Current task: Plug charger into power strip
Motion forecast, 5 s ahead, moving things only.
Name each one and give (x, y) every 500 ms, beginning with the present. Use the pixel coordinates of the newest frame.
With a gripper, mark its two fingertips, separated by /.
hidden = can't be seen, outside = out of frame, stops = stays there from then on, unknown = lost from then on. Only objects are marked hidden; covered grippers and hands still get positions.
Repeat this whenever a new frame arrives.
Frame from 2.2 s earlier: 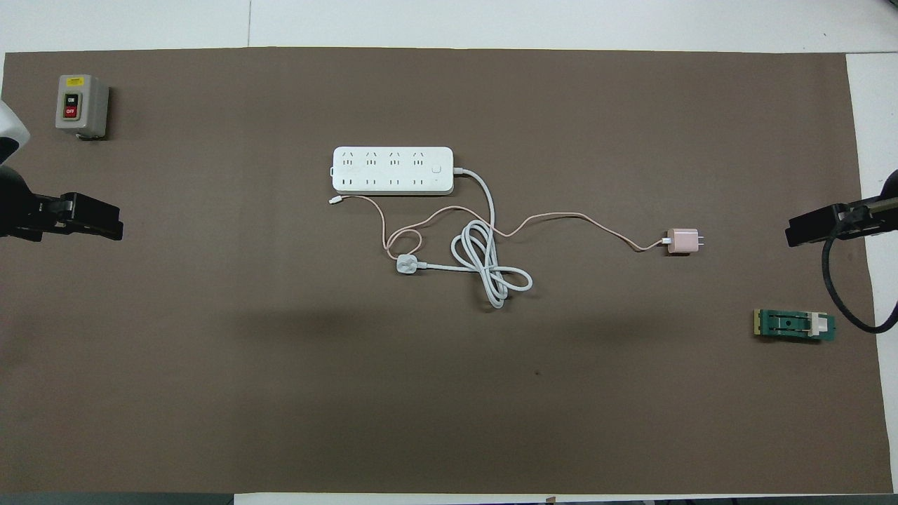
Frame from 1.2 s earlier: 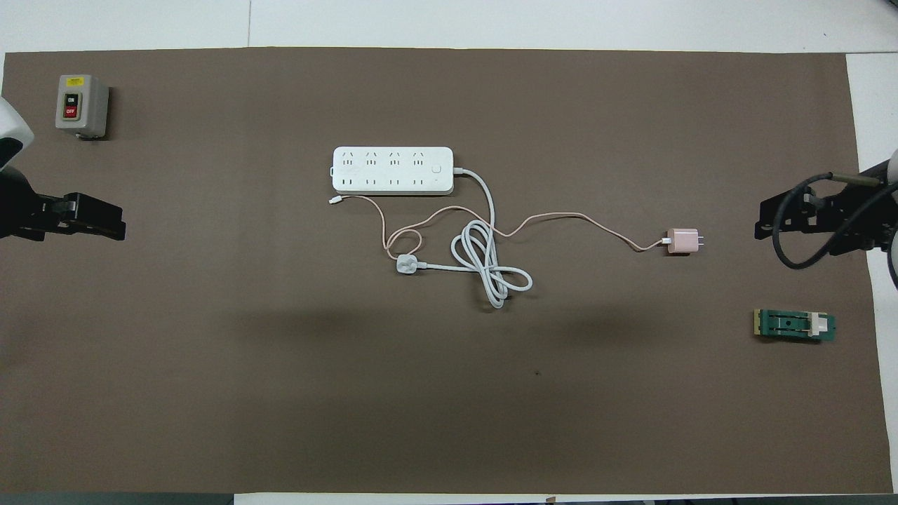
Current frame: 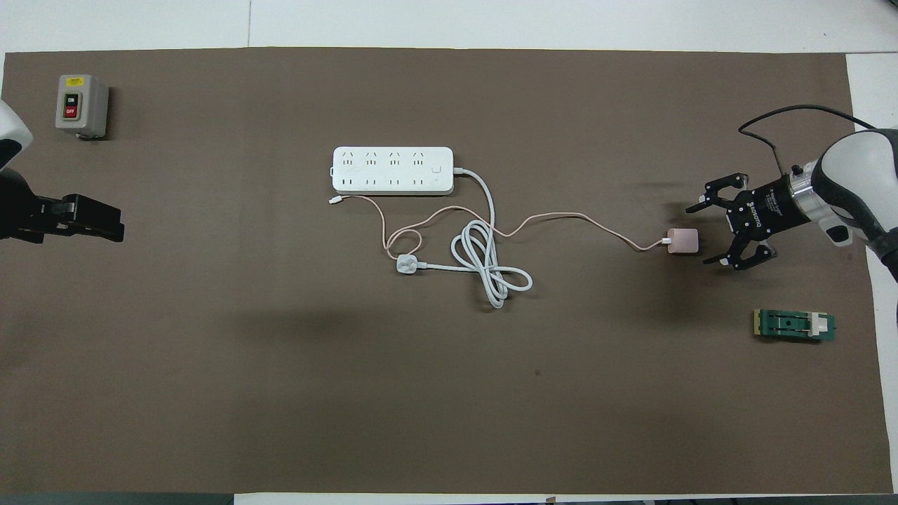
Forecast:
pink charger: (683, 241) (683, 241) (683, 242) (675, 238) (628, 211) (549, 178) (457, 178) (392, 186) (362, 198) stops
robot's left gripper: (115, 232)/(39, 235) (119, 232)/(43, 233) (143, 239)/(75, 243) (175, 218)/(131, 230) (204, 201)/(175, 217) (227, 193)/(212, 212) (250, 187)/(244, 208) (277, 195)/(281, 216) (312, 199)/(319, 218) (330, 202)/(334, 220) (341, 191)/(346, 210)
robot's right gripper: (706, 259)/(689, 212) (702, 261)/(686, 215) (695, 265)/(681, 222) (684, 254)/(676, 231) (652, 218)/(644, 193) (558, 189)/(552, 161) (463, 194)/(459, 164) (393, 203)/(392, 172) (369, 215)/(368, 185) stops

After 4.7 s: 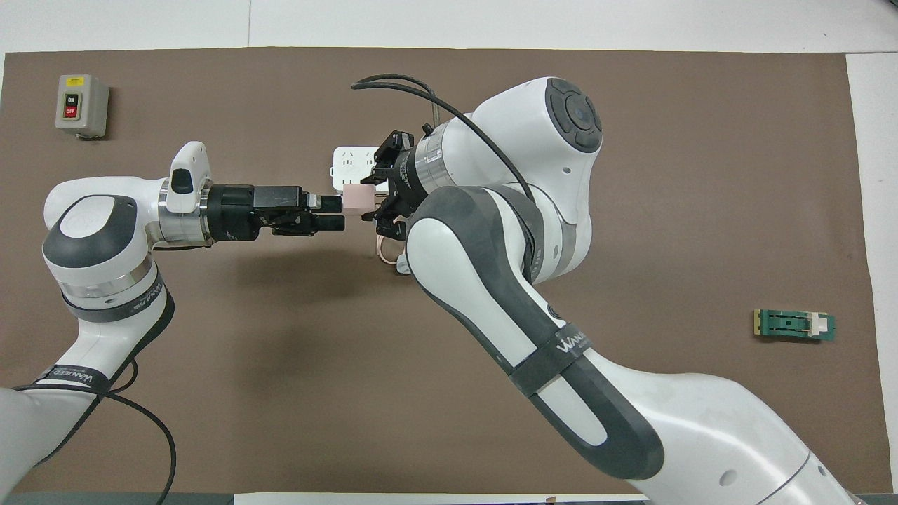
pink charger: (359, 199) (359, 199) (359, 198) (359, 194) (346, 182) (319, 171) (329, 181) hidden hidden hidden hidden
robot's left gripper: (338, 203)/(342, 220) (345, 189)/(349, 208) (356, 194)/(358, 209) (363, 199)/(364, 204) (357, 184)/(357, 189) (315, 171)/(311, 172) (327, 185)/(318, 178) (357, 203)/(349, 187) (357, 175)/(355, 155) (329, 167)/(328, 148) (335, 174)/(334, 156)
robot's right gripper: (369, 214)/(368, 184) (368, 214)/(368, 184) (369, 214)/(368, 183) (369, 212)/(368, 182) (374, 222)/(374, 165) (436, 181)/(440, 120) (575, 162)/(562, 98) (694, 173)/(647, 129) (821, 158)/(750, 148) (862, 220)/(785, 224) (864, 238)/(786, 243)

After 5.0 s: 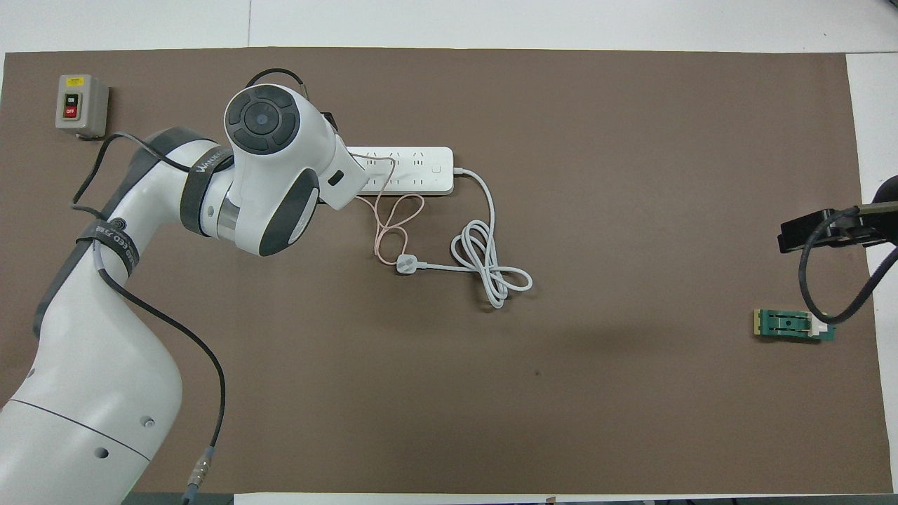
robot's left gripper: (335, 174)/(334, 156) (336, 178)/(336, 160) (337, 179)/(336, 161) (335, 186)/(335, 167) (339, 187)/(337, 169) (340, 188)/(338, 170) (340, 188)/(337, 170) (339, 187)/(338, 169) (340, 187)/(339, 169) (340, 188)/(339, 170) (344, 199)/(343, 174)

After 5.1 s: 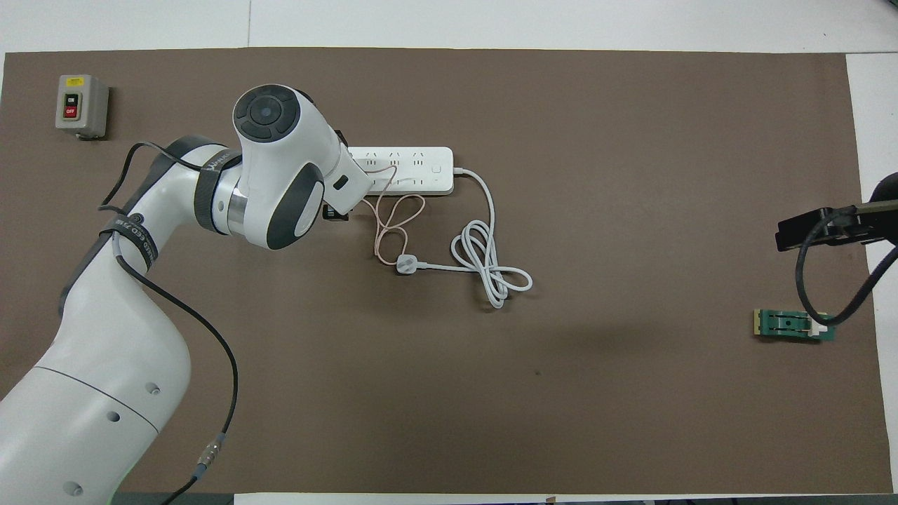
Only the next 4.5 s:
robot's left gripper: (346, 205)/(346, 171) (346, 195)/(338, 142) (290, 229)/(255, 175) (152, 269)/(88, 234) (118, 259)/(42, 245) (115, 259)/(39, 248) (128, 243)/(57, 235) (125, 234)/(50, 231) (121, 215)/(46, 211) (131, 211)/(59, 208)

